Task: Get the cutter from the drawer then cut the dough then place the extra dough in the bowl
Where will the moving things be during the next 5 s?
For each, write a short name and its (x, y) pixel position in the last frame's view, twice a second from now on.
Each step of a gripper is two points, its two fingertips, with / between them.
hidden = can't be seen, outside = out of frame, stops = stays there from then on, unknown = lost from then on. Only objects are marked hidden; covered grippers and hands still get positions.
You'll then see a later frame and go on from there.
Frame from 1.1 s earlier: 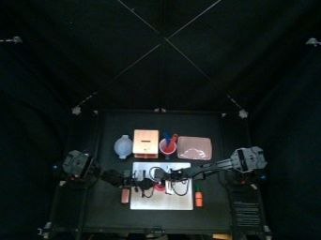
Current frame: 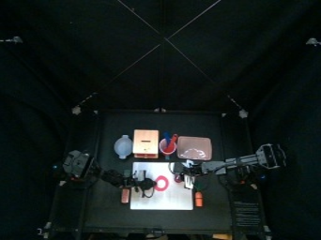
pink dough ring: (160, 183) (160, 183) (160, 183) (160, 183) (160, 183) (160, 183) (160, 184) (160, 181) (154, 165) (138, 146) (124, 142)
left gripper: (156, 183)/(156, 184) (157, 182)/(157, 184) (158, 181)/(157, 184) (157, 180)/(157, 187) (156, 180)/(156, 187) (156, 181)/(155, 187) (155, 183)/(155, 185) (157, 178)/(157, 180) (152, 161)/(152, 162) (135, 143)/(135, 145) (121, 140)/(121, 141)

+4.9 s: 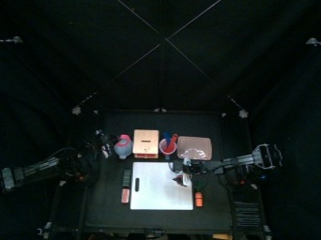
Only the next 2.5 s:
left gripper: (120, 139)/(121, 140) (122, 143)/(123, 144) (124, 140)/(126, 147) (121, 138)/(126, 146) (126, 140)/(132, 149) (128, 140)/(135, 151)
right gripper: (172, 179)/(173, 180) (172, 179)/(173, 180) (172, 178)/(173, 179) (172, 178)/(173, 179) (167, 171)/(167, 172) (164, 167)/(164, 168)

